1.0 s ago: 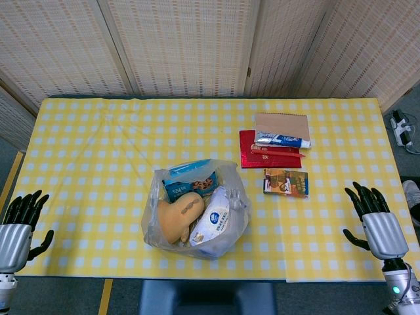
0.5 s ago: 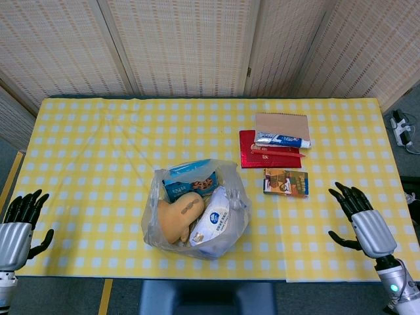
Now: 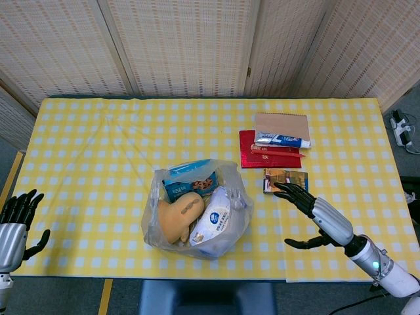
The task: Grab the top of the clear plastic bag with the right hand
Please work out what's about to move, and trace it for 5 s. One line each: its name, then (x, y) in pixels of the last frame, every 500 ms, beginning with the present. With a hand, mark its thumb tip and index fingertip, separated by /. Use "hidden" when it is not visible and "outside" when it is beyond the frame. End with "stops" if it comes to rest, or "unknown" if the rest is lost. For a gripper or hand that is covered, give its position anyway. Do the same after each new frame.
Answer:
left robot hand: (48, 230)/(43, 194) (47, 229)/(41, 193) (46, 229)/(40, 193) (45, 229)/(39, 193) (44, 230)/(37, 193) (39, 230)/(32, 193) (35, 230)/(25, 193) (31, 231)/(21, 194) (30, 231)/(19, 194) (28, 231)/(18, 193) (26, 231)/(15, 193)
right robot hand: (285, 241)/(274, 193) (265, 243)/(246, 194) (249, 246)/(226, 196) (234, 249)/(208, 200) (216, 252)/(188, 204) (199, 249)/(171, 200) (185, 250)/(155, 201) (175, 247)/(144, 198) (170, 243)/(136, 194) (168, 234)/(133, 184) (158, 224)/(127, 175)

